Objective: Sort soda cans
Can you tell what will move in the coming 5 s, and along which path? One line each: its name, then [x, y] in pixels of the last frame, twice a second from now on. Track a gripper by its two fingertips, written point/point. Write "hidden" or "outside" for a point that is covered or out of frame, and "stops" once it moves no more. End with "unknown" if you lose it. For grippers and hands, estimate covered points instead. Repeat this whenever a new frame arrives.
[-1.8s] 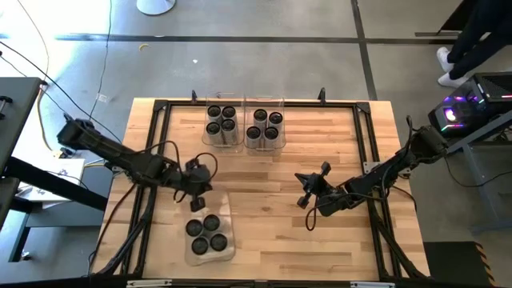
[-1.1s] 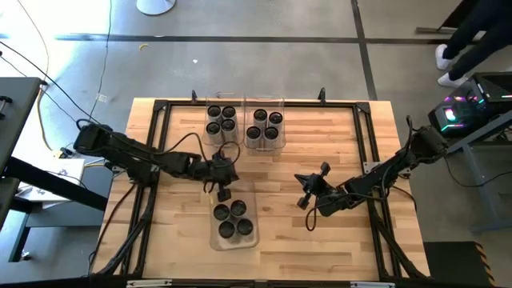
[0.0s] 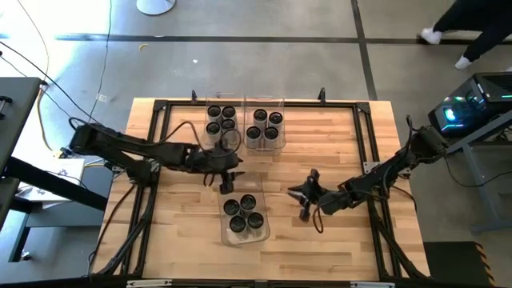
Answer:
clear plastic bin with four cans: [243, 210] [243, 210] [243, 210] [243, 210] [256, 207] [269, 204] [286, 198] [305, 184] [306, 173] [308, 165] [306, 154]
robot's left gripper: [243, 162]/[245, 172] [226, 188]/[226, 197] [208, 200]/[208, 210] [206, 206]/[207, 213] [217, 205]/[218, 212] [227, 197]/[228, 205] stops
robot's right gripper: [287, 191]/[288, 189] [275, 232]/[270, 218] [267, 255]/[262, 240] [264, 244]/[262, 234] [263, 236]/[262, 234] [270, 234]/[270, 234] [298, 231]/[298, 231] [318, 216]/[318, 216] [319, 202]/[319, 202] [324, 192]/[324, 192] [321, 182]/[321, 179]

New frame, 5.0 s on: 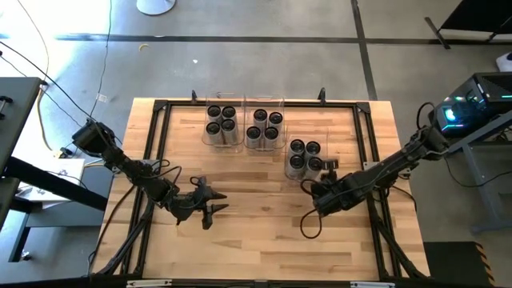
clear plastic bin with four cans: [306, 154] [306, 154] [306, 154] [306, 150] [305, 134] [306, 128] stops
robot's left gripper: [227, 198]/[228, 205] [227, 198]/[228, 205] [227, 198]/[228, 205] [228, 195]/[230, 202] [228, 194]/[230, 202] [228, 195]/[230, 202] [208, 186]/[211, 192] [196, 171]/[201, 175] [205, 173]/[208, 178] [205, 173]/[209, 178] [208, 179]/[211, 184]
robot's right gripper: [321, 182]/[321, 179] [321, 189]/[323, 179] [313, 215]/[314, 210] [318, 182]/[318, 182] [314, 167]/[314, 167] [306, 159]/[306, 159] [312, 176]/[312, 176] [334, 159]/[334, 159] [328, 146]/[328, 146] [326, 138]/[326, 138] [338, 143]/[338, 143]

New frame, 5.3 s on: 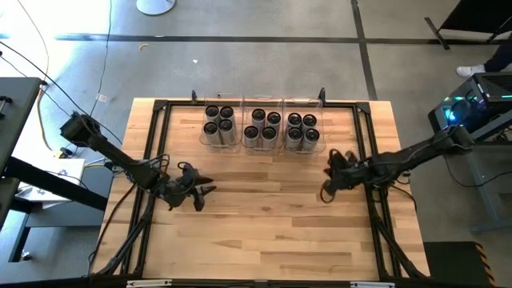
robot's left gripper: [213, 181]/[216, 187] [210, 165]/[214, 171] [209, 155]/[213, 160] [210, 158]/[214, 163] [215, 173]/[217, 181] [221, 178]/[223, 186] [223, 159]/[227, 165] [223, 153]/[228, 159] [224, 169]/[227, 176] [213, 167]/[216, 174] [212, 166]/[216, 174]
robot's right gripper: [326, 168]/[326, 168] [316, 160]/[316, 160] [320, 153]/[320, 153] [319, 154]/[319, 154] [296, 172]/[296, 172] [264, 176]/[264, 176] [260, 154]/[260, 154] [262, 149]/[262, 149] [262, 183]/[262, 183] [301, 192]/[301, 192] [318, 163]/[318, 163]

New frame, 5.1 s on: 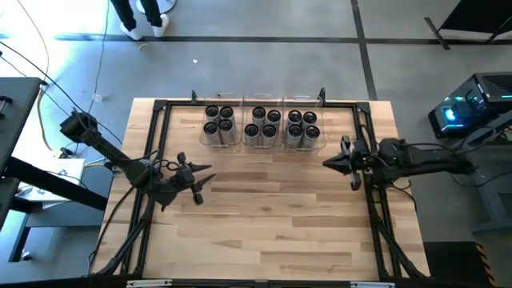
robot's left gripper: [212, 167]/[215, 174] [211, 167]/[215, 174] [210, 167]/[213, 174] [210, 167]/[213, 174] [218, 171]/[219, 178] [187, 146]/[187, 147] [199, 167]/[199, 167] [202, 171]/[202, 171] stops
robot's right gripper: [321, 163]/[321, 163] [326, 170]/[326, 170] [338, 161]/[338, 161] [324, 178]/[324, 178] stops

